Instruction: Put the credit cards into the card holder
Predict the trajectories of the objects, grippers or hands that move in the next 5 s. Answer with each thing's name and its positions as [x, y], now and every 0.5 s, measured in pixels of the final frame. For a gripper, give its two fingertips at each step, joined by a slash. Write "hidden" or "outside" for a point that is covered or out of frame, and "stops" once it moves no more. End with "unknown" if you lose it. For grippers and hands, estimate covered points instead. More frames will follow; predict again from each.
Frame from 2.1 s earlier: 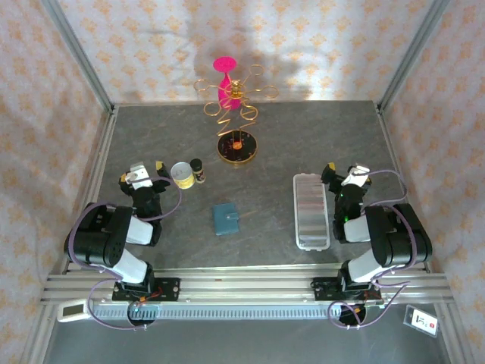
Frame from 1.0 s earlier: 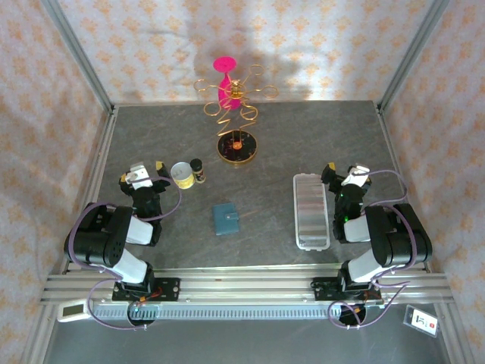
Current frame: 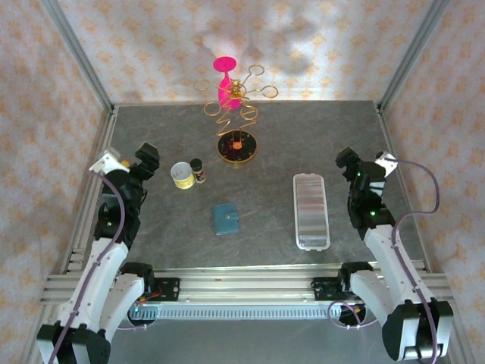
teal card holder: [226, 218] [226, 218] [226, 218] [226, 218] [228, 218] [230, 217] [233, 216] [227, 195] [226, 189] [227, 190] [227, 193]
robot's left gripper: [126, 161]/[146, 144] [186, 200]/[203, 190] [193, 216]/[204, 207] [203, 223]/[213, 216] [211, 224]/[220, 219] [221, 219]/[223, 217] [225, 218]/[226, 217] [222, 200]/[222, 200] [218, 190]/[218, 190] [220, 194]/[220, 194] [219, 195]/[219, 195]
robot's right gripper: [350, 151]/[371, 169] [284, 160]/[298, 166] [233, 197]/[233, 197] [231, 204]/[231, 204] [234, 205]/[234, 205] [236, 206]/[236, 206] [238, 206]/[238, 206] [237, 196]/[243, 197] [230, 184]/[242, 185] [227, 188]/[237, 189] [244, 198]/[248, 198]

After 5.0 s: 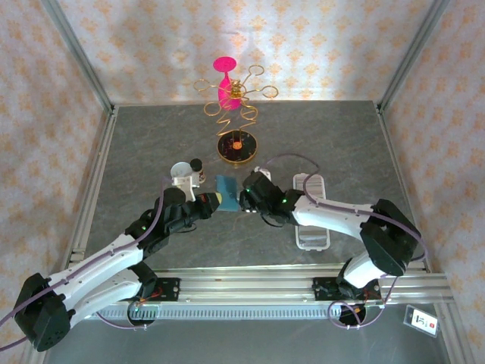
teal card holder: [227, 193] [227, 199] [231, 202] [235, 207] [241, 221] [242, 224] stops
robot's left gripper: [219, 195]/[219, 195] [219, 201]/[219, 201] [223, 204]/[223, 204] [226, 208]/[226, 208] [234, 221]/[234, 221] [226, 222]/[236, 219] [224, 215]/[239, 211] [229, 215]/[246, 211] [230, 214]/[248, 210] [233, 213]/[245, 210] [226, 216]/[233, 215]
robot's right gripper: [243, 197]/[247, 198] [252, 197]/[264, 200] [248, 199]/[257, 201] [251, 204]/[251, 204] [259, 218]/[259, 218] [262, 220]/[262, 220] [258, 212]/[258, 212] [257, 211]/[257, 211] [256, 211]/[256, 211] [259, 211]/[259, 211] [277, 214]/[277, 214]

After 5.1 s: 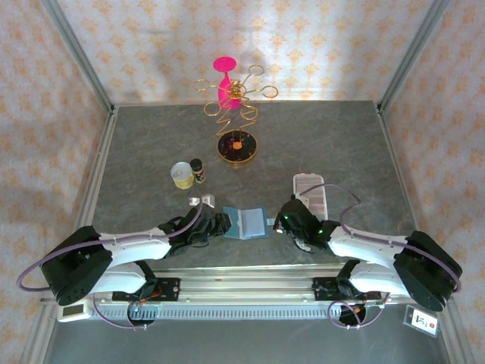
robot's right gripper: [279, 217]/[279, 217] [273, 209]/[285, 212] [252, 219]/[263, 221] [252, 228]/[264, 229] [242, 226]/[253, 228] [238, 226]/[248, 229] [234, 220]/[244, 224] [251, 222]/[265, 226] [246, 222]/[260, 226] [235, 223]/[249, 228] [233, 223]/[245, 228]

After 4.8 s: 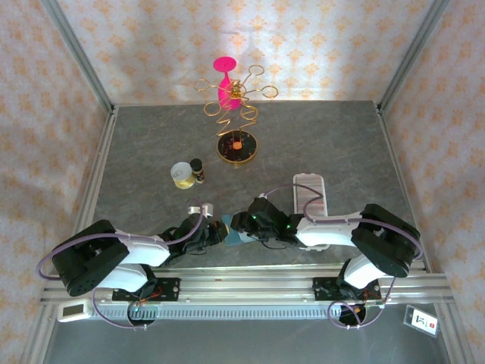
robot's left gripper: [227, 229]/[227, 229] [219, 230]/[223, 229] [207, 212]/[207, 212] [240, 197]/[240, 197] [243, 207]/[243, 207] [239, 212]/[239, 212] [239, 209]/[239, 209] [223, 212]/[228, 210] [216, 232]/[224, 228] [218, 230]/[225, 227] [222, 227]/[228, 224]
robot's right gripper: [233, 223]/[246, 229] [231, 222]/[243, 227] [232, 223]/[240, 227] [234, 224]/[239, 227] [233, 227]/[240, 230] [244, 223]/[253, 226] [249, 229]/[252, 230] [239, 237]/[241, 237] [236, 234]/[238, 235] [233, 232]/[236, 232] [233, 232]/[235, 232]

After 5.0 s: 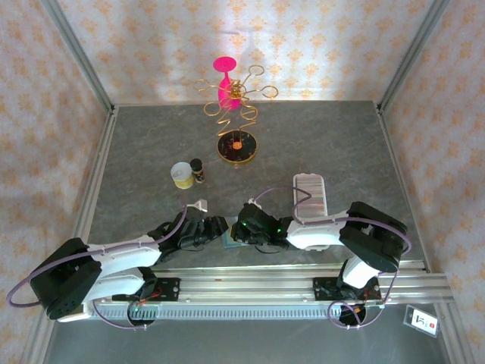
robot's left gripper: [222, 227]/[228, 224] [223, 230]/[227, 228] [229, 228]/[229, 228] [232, 230]/[232, 230] stops
robot's right gripper: [233, 232]/[235, 232] [233, 232]/[235, 232] [240, 215]/[241, 215] [254, 204]/[265, 187] [307, 216]/[313, 193] [309, 235]/[310, 205] [311, 242]/[310, 215] [311, 238]/[311, 216] [312, 233]/[311, 226] stops

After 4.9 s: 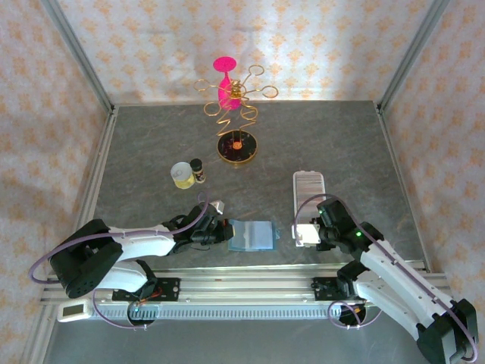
white credit card: hidden hidden hidden hidden hidden [283, 188] [265, 215] [257, 229] [257, 231] stops
robot's left gripper: [233, 231]/[233, 231] [233, 232]/[233, 232] [233, 232]/[233, 232] [233, 232]/[234, 232] [228, 231]/[233, 230] [228, 219]/[230, 218] [236, 226]/[236, 226] [233, 236]/[233, 236] stops
robot's right gripper: [312, 232]/[312, 228] [312, 231]/[312, 229] [313, 230]/[313, 230] [314, 228]/[314, 228] [311, 223]/[311, 223] [293, 192]/[293, 192] [265, 222]/[265, 222] [263, 227]/[263, 227] [260, 226]/[260, 226] [262, 231]/[262, 231] [261, 231]/[261, 231]

